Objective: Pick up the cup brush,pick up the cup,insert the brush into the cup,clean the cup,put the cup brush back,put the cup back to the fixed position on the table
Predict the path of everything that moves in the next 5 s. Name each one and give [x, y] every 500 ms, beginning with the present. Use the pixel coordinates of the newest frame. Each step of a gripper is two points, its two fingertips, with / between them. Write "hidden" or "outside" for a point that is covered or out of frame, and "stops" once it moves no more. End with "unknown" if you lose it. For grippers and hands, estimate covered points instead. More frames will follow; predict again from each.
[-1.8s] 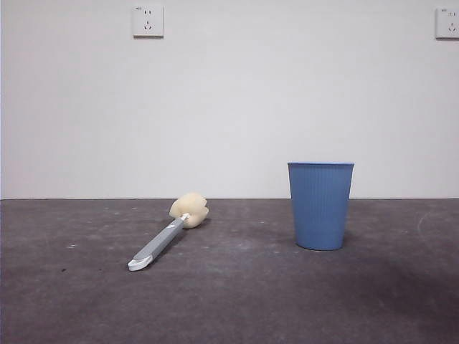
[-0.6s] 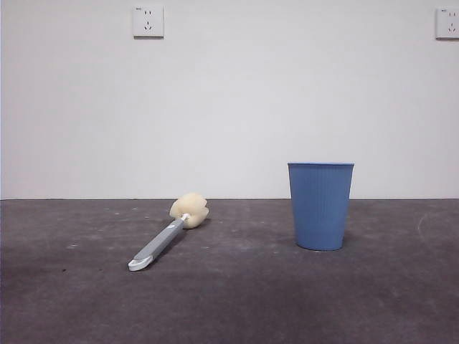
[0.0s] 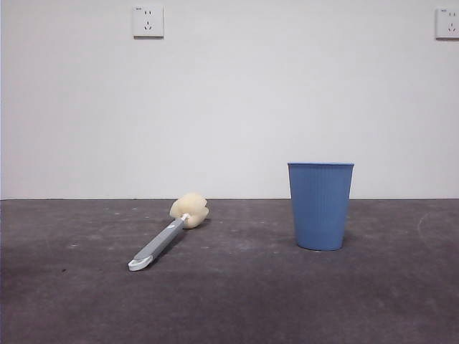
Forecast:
sponge cup brush with grey handle: [171, 229] [171, 229] [171, 229] [171, 229] [171, 229] [171, 229] [172, 179] [154, 106] [109, 23] [97, 22] [95, 24]
left gripper: outside outside outside [98, 158]/[157, 145] [134, 214]/[195, 217] [124, 246]/[189, 254] [130, 196]/[166, 203] [113, 122]/[127, 125] [52, 39]/[66, 38] [26, 36]/[40, 34] [23, 37]/[37, 36]
right gripper: outside outside outside outside outside outside outside outside [326, 162]/[395, 181] [293, 198]/[357, 206] [287, 198]/[338, 205]

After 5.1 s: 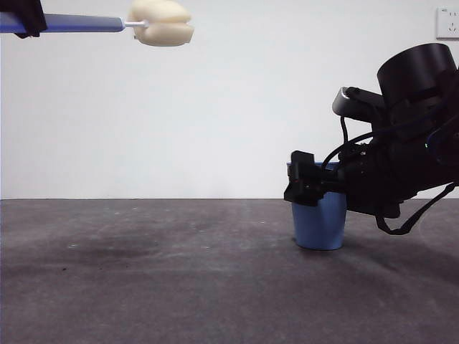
sponge cup brush with grey handle: [95, 24] [98, 35] [133, 95] [187, 114] [215, 145] [189, 149] [211, 133] [211, 150] [148, 93] [161, 121] [169, 202]
blue ribbed plastic cup: [319, 205] [314, 178] [385, 162] [377, 153] [343, 158] [373, 162] [361, 154] [361, 155] [422, 97] [428, 28] [425, 28]
left gripper: [23, 37]/[37, 36] [9, 46]/[21, 46] [31, 103]/[41, 102] [69, 122]/[82, 121] [132, 149]/[142, 149] [51, 149]/[65, 147] [117, 137]/[128, 136] [123, 160]/[134, 158] [60, 98]/[71, 97] [121, 137]/[136, 140] [137, 221]/[156, 225]
right gripper: [285, 197]/[331, 204] [281, 178]/[331, 178] [360, 193]/[398, 165] [376, 198]/[391, 152] [354, 214]/[359, 159] [385, 214]/[389, 161] [369, 208]/[374, 154] [370, 210]/[374, 155] [404, 135]/[441, 104] [392, 43]/[455, 22] [381, 23]/[453, 12]

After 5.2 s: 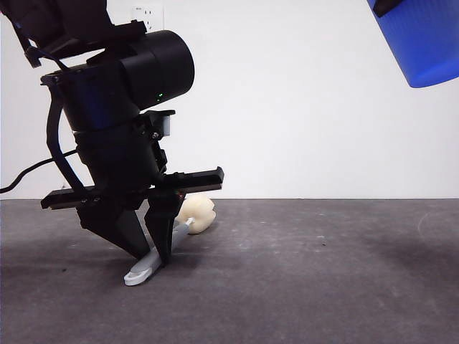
blue ribbed plastic cup: [423, 27] [382, 36] [333, 137] [322, 190] [320, 205] [323, 209] stops
left gripper: [145, 258]/[166, 264] [129, 255]/[195, 250] [141, 131]/[201, 100] [124, 79]/[182, 31] [125, 80]/[183, 31] [114, 89]/[173, 42] [92, 102]/[145, 61] [63, 114]/[94, 93] [59, 93]/[71, 88] [63, 52]/[72, 49] outside
right gripper: [377, 14]/[452, 7] [333, 23]/[415, 28] [297, 136]/[354, 144] [290, 189]/[340, 192] [288, 207]/[338, 208] [297, 241]/[353, 240] [344, 162]/[409, 183] [389, 101]/[458, 141] outside outside outside

